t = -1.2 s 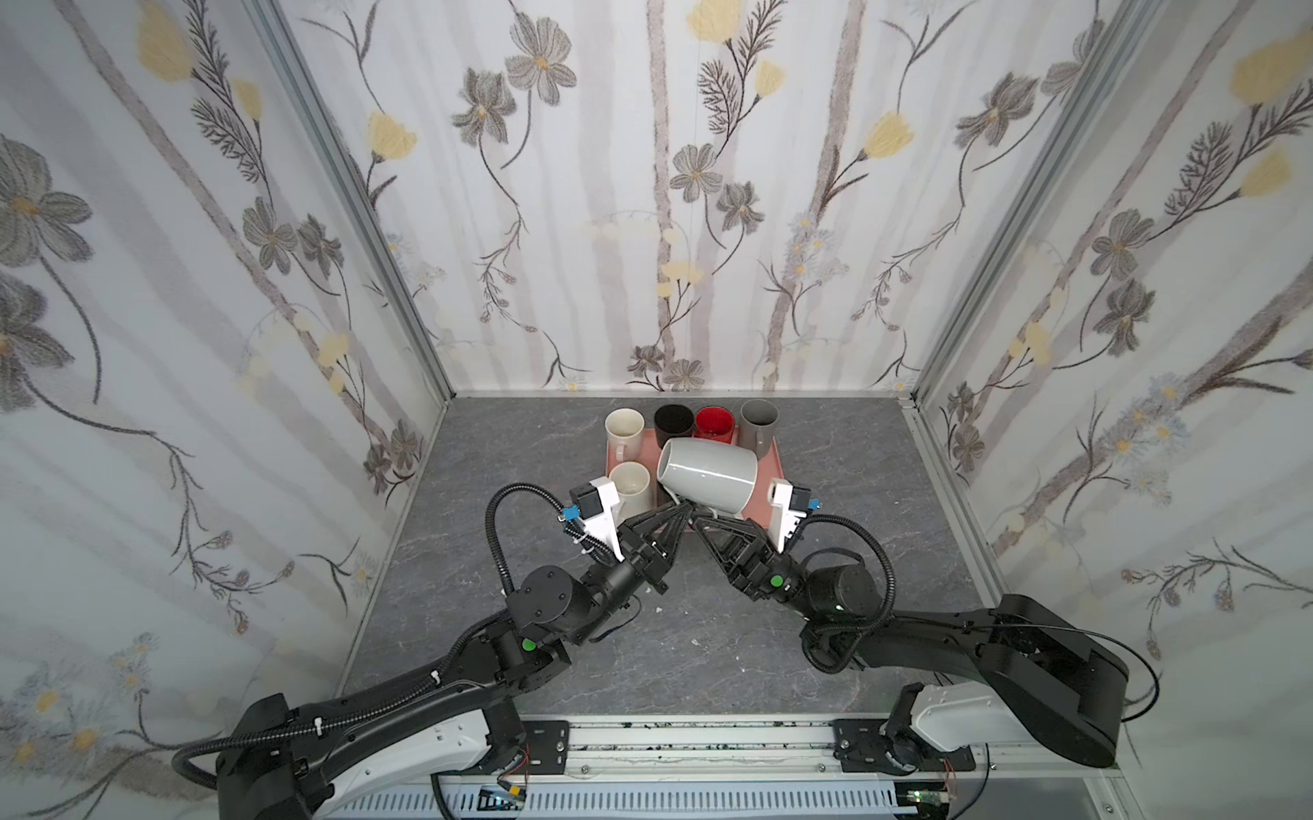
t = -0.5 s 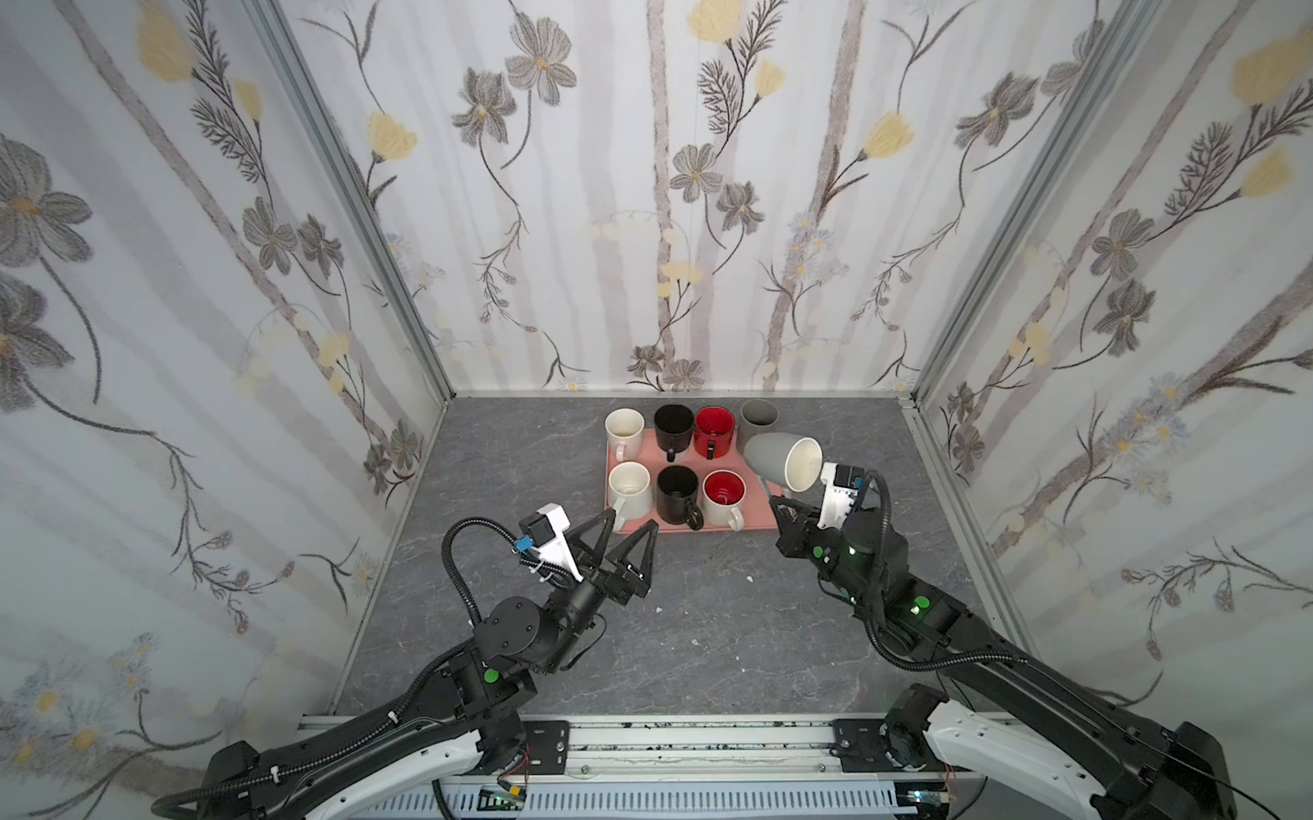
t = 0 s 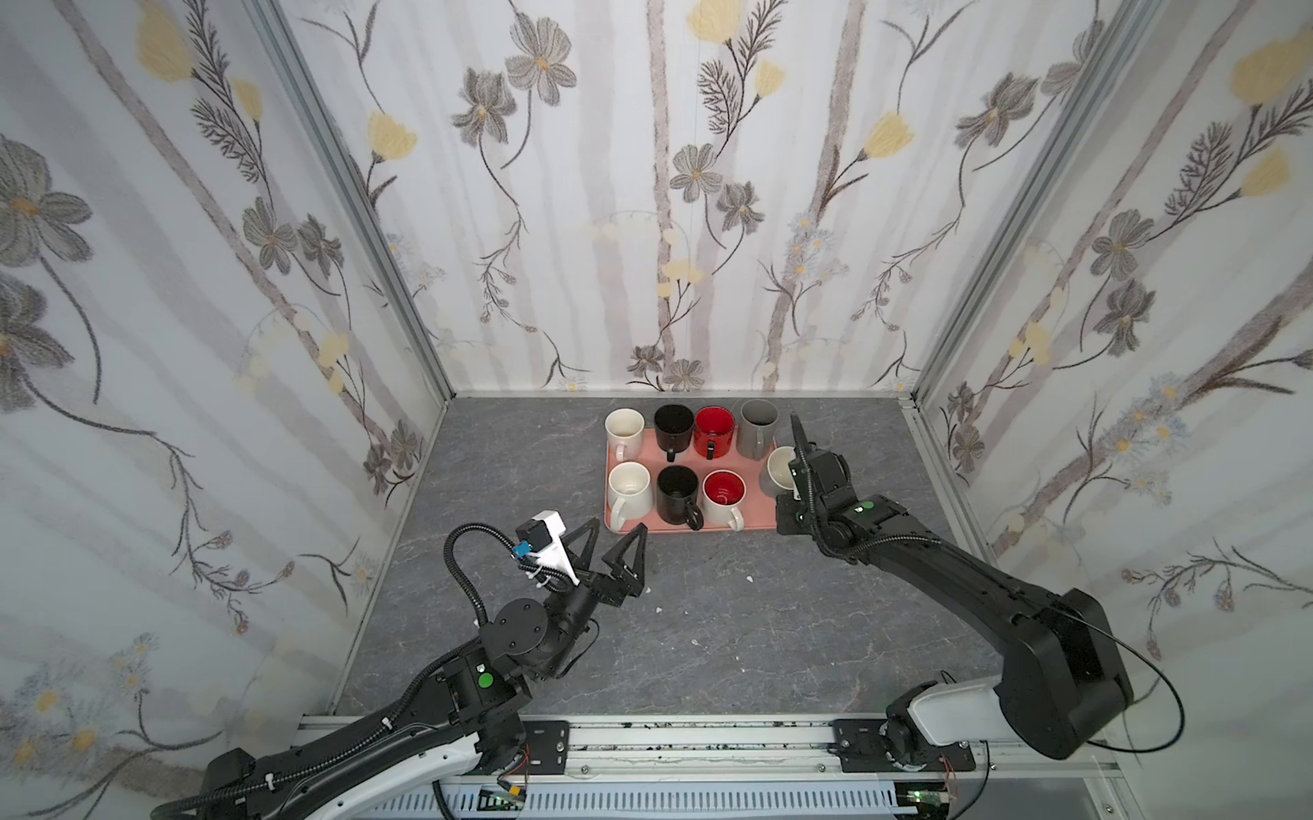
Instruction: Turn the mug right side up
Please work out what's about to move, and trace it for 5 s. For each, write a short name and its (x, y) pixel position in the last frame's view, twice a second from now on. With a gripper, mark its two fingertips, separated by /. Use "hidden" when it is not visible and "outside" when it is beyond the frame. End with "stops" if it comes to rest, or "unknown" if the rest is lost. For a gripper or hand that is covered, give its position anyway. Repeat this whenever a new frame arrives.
left gripper: (595, 521)/(644, 525) (592, 521)/(641, 525) (574, 503)/(628, 501) (539, 468)/(592, 464) (505, 465)/(551, 469) (492, 484)/(540, 486) (486, 490)/(537, 488) stops
right gripper: (780, 504)/(790, 502) (771, 511)/(786, 509) (769, 507)/(800, 505) (781, 501)/(825, 499) (798, 500)/(845, 498) (821, 495)/(869, 498) (859, 488)/(906, 494) stops

